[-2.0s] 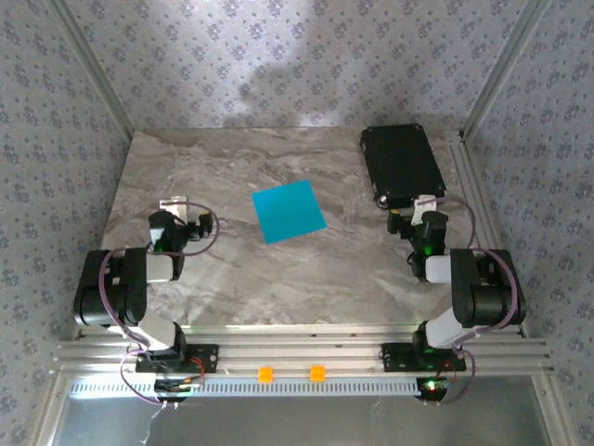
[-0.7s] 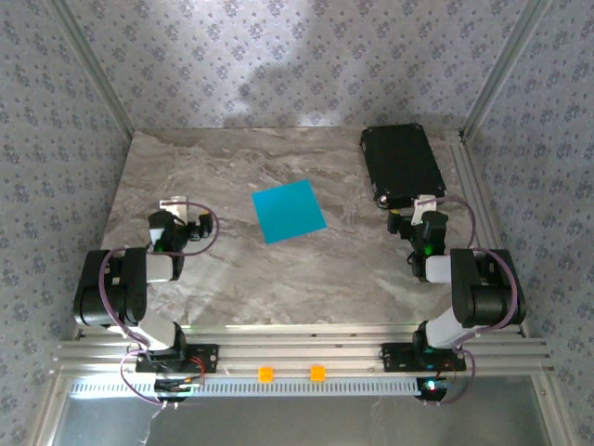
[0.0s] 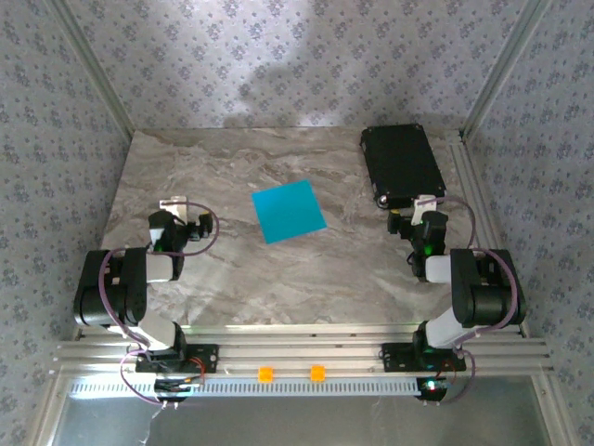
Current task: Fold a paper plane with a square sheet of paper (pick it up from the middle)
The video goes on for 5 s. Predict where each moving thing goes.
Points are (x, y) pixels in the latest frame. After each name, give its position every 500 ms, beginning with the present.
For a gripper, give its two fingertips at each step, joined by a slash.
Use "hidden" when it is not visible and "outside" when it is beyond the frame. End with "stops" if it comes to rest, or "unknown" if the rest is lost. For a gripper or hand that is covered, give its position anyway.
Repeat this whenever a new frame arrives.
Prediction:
robot's left gripper: (173, 214)/(204, 213) (173, 214)/(204, 213) (173, 214)/(204, 213) (171, 215)/(202, 213) (170, 215)/(201, 213) (153, 215)/(183, 202) (176, 230)/(199, 211) (192, 243)/(213, 224) stops
robot's right gripper: (396, 212)/(428, 213) (396, 212)/(428, 213) (396, 212)/(428, 213) (396, 212)/(428, 213) (396, 212)/(427, 213) (399, 187)/(429, 196) (326, 201)/(351, 208) (293, 197)/(318, 200) (288, 199)/(311, 203) (285, 199)/(308, 202) (284, 195)/(306, 200)

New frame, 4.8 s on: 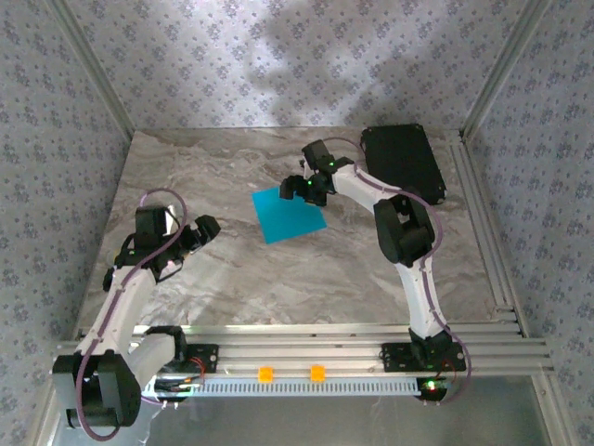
teal square paper sheet: (289, 211) (290, 212) (288, 236) (279, 246) (274, 252) stops
robot's left gripper: (192, 245)/(215, 227) (196, 244)/(217, 225) (200, 243)/(220, 224) (211, 250)/(231, 233) (237, 250)/(263, 242) (254, 244)/(284, 242) (254, 246)/(285, 246) (255, 247)/(286, 249) (255, 248)/(286, 250) (258, 249)/(285, 249) (267, 249)/(281, 249)
robot's right gripper: (284, 197)/(306, 202) (291, 204)/(312, 211) (289, 228)/(310, 238) (277, 242)/(297, 254) (313, 223)/(334, 238) (332, 228)/(357, 244) (335, 229)/(361, 243) (333, 232)/(359, 247) (332, 235)/(358, 250) (333, 238)/(359, 252) (336, 236)/(362, 252)

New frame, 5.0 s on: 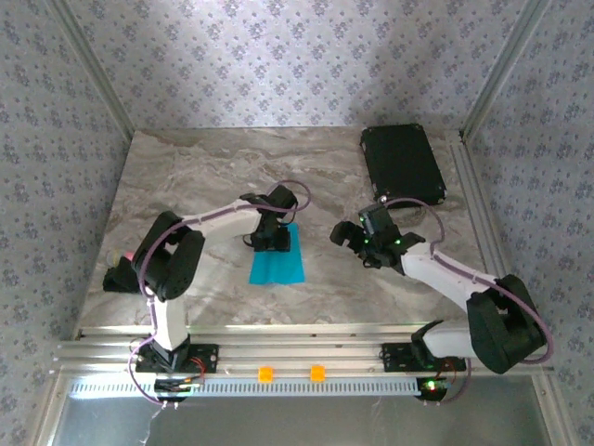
teal square paper sheet: (277, 254) (295, 238) (313, 239) (314, 248) (315, 256) (307, 257) stops
robot's left gripper: (267, 248)/(282, 248) (286, 235)/(298, 232) (303, 237)/(313, 232) (308, 246)/(317, 240) (300, 253)/(315, 247) (282, 255)/(300, 252) (278, 255)/(295, 253) stops
robot's right gripper: (337, 236)/(362, 252) (360, 238)/(382, 259) (357, 234)/(377, 254) (351, 233)/(371, 252) (345, 234)/(366, 253) (341, 236)/(359, 252) (337, 238)/(354, 252) (336, 239)/(354, 254) stops

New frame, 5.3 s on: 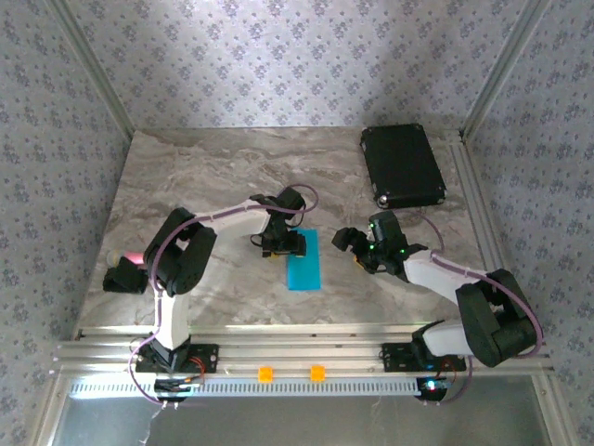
robot's right gripper: (335, 242)/(353, 257) (332, 243)/(351, 258) (331, 242)/(350, 257) (331, 242)/(350, 257) (331, 243)/(351, 259) (328, 245)/(344, 257) (321, 250)/(327, 254) (313, 253)/(314, 254) (324, 252)/(325, 253) (324, 249)/(325, 250) (313, 254)/(314, 255)

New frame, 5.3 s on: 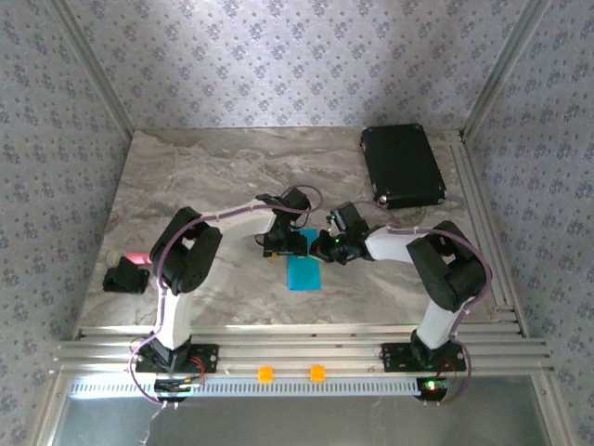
teal square paper sheet: (303, 259) (303, 259) (314, 261) stops
robot's left gripper: (276, 258)/(297, 258) (276, 257)/(297, 257) (280, 249)/(300, 248) (311, 242)/(311, 242) (316, 250)/(316, 250) (306, 261)/(306, 261) (309, 242)/(309, 242) (303, 246)/(304, 246) (308, 239)/(309, 238) (297, 234)/(297, 234) (296, 228)/(296, 228)
robot's right gripper: (311, 254)/(311, 254) (312, 256)/(312, 257) (321, 258)/(322, 258) stops

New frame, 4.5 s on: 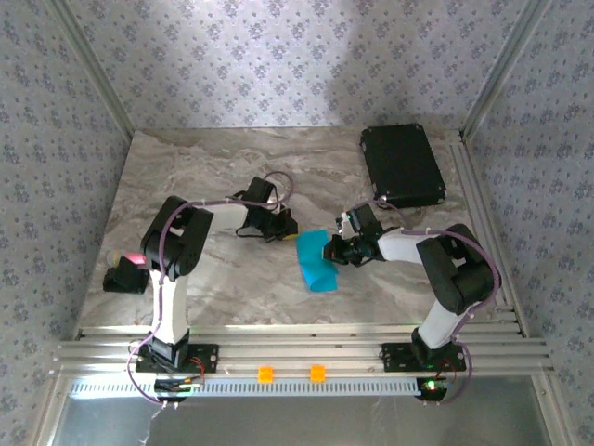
robot's left gripper: (297, 234)/(297, 234) (296, 228)/(296, 228) (302, 251)/(303, 251) (302, 251)/(302, 251) (306, 260)/(306, 260) (306, 254)/(306, 254) (304, 268)/(304, 268) (301, 263)/(301, 263) (305, 274)/(306, 274) (300, 279)/(300, 279) (305, 278)/(305, 278)

